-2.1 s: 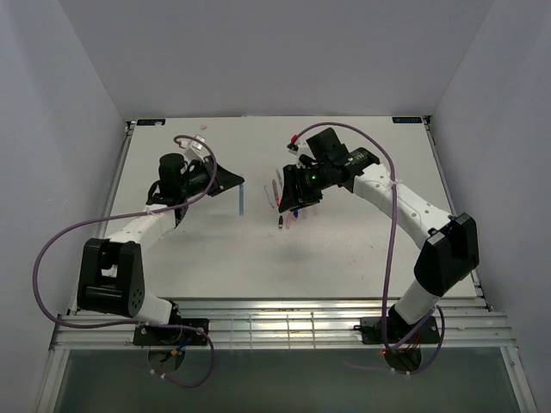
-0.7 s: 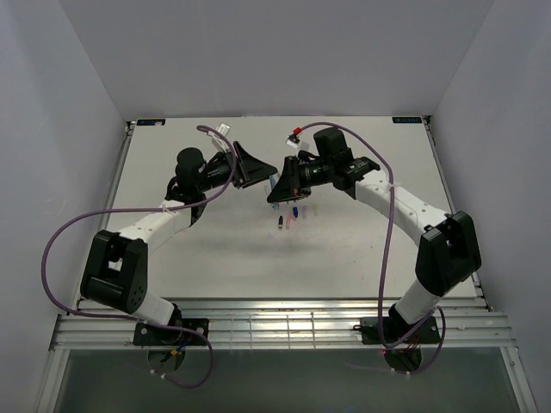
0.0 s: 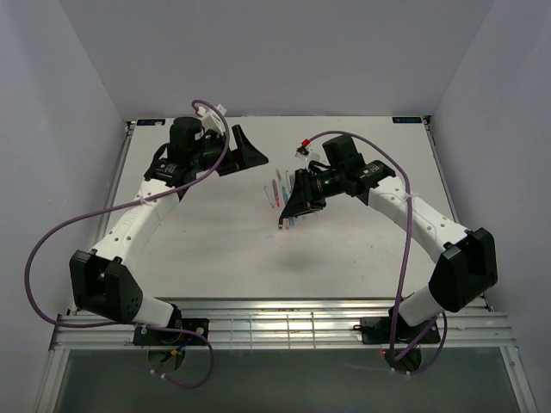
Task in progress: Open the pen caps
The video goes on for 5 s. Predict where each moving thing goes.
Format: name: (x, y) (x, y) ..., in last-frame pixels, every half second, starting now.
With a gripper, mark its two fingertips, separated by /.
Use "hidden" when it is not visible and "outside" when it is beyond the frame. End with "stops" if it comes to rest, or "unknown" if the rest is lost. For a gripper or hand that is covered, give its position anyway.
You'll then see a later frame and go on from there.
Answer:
blue pen: (288, 209) (287, 209) (282, 209) (279, 212) (280, 225) (280, 230) (273, 194) (265, 196) stops
translucent light blue pen cap: (285, 194) (283, 194) (279, 194) (274, 193) (263, 184) (253, 183) (244, 214) (254, 226) (262, 232) (268, 230) (273, 225)
robot's left gripper: (249, 165)/(267, 159) (263, 192)/(274, 182) (273, 195)/(281, 187) (275, 193)/(279, 189) (275, 191)/(276, 190) (244, 172)/(245, 170) (242, 212)/(244, 210) (253, 224)/(254, 222) (262, 231)/(264, 229) (268, 227)/(270, 226) (267, 229)/(271, 226)
robot's right gripper: (283, 214)/(284, 215) (281, 213)/(282, 213) (275, 213)/(276, 213) (273, 215)/(274, 215) (273, 217)/(274, 217) (287, 251)/(289, 251) (274, 202)/(275, 202) (261, 201)/(262, 201) (263, 200)/(265, 199) (262, 201)/(266, 200) (259, 203)/(265, 201)

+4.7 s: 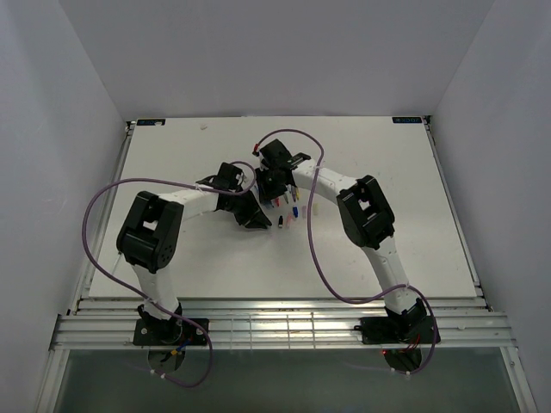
robot's left gripper: (268, 226)/(271, 224) (266, 230)/(271, 226) (249, 208)/(258, 204) (151, 222)/(171, 215) (133, 247)/(154, 245) (118, 246)/(137, 247) (111, 244)/(130, 245) (116, 247)/(133, 249) (114, 246)/(132, 247) (123, 247)/(133, 248) (130, 247)/(132, 248)
robot's right gripper: (261, 202)/(266, 200) (258, 204)/(265, 202) (256, 196)/(266, 193) (270, 205)/(284, 201) (286, 243)/(298, 237) (295, 264)/(306, 258) (298, 273)/(309, 267) (299, 273)/(309, 267) (301, 272)/(312, 267) (304, 271)/(315, 265) (305, 270)/(316, 264)

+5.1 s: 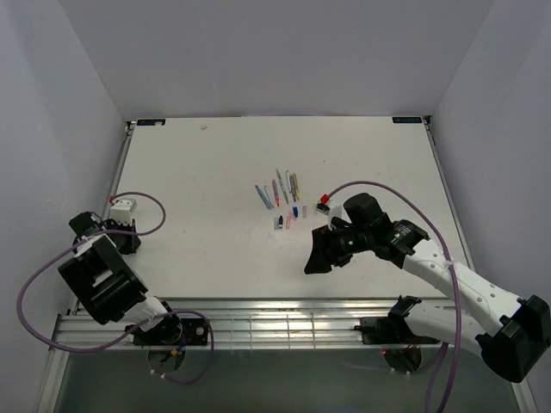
white pen with black end: hidden (170, 228) (236, 201) (267, 219) (267, 206) (266, 207) (265, 213) (265, 202) (292, 224) (260, 207) (257, 206)
black pen cap: hidden (174, 214) (240, 186) (271, 204) (268, 191) (266, 192) (262, 197) (253, 184) (235, 208) (235, 221) (236, 230)
robot's left gripper: (137, 241)/(138, 241) (174, 207)/(176, 207) (244, 183)/(245, 182) (272, 198)/(274, 197) (269, 188)/(270, 187) (267, 189)/(269, 188) (261, 193)/(263, 192) (248, 173)/(250, 172) (234, 204)/(235, 202) (236, 213)/(237, 212) (236, 224)/(238, 223)
robot's right gripper: (305, 270)/(316, 264) (306, 267)/(318, 261) (295, 231)/(308, 230) (281, 208)/(291, 213) (273, 201)/(280, 207) (261, 210)/(266, 214) (262, 219)/(262, 220) (266, 214)/(267, 214) (292, 233)/(293, 233) (259, 214)/(259, 213) (260, 213)/(261, 213)

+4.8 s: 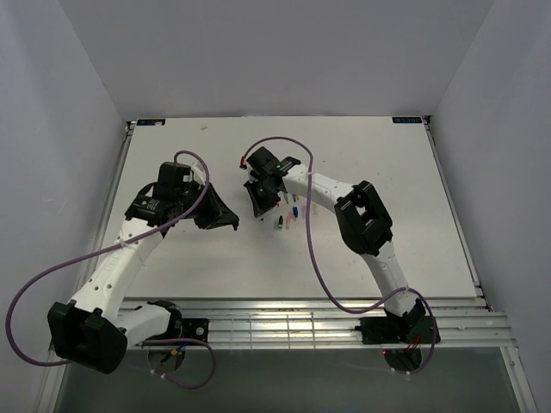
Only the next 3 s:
black pen cap: (235, 225) (239, 236) (245, 240) (258, 234) (268, 227) stops
robot's left gripper: (236, 220)/(237, 218) (238, 233)/(240, 232) (243, 240)/(245, 239) (262, 230)/(264, 229) (268, 224)/(269, 223) (263, 224)/(271, 221) (250, 228)/(273, 219)
robot's right gripper: (258, 215)/(258, 214) (257, 210)/(260, 208) (259, 202)/(265, 199) (277, 168)/(288, 164) (324, 220)/(335, 219) (327, 227)/(339, 227) (329, 234)/(344, 235)

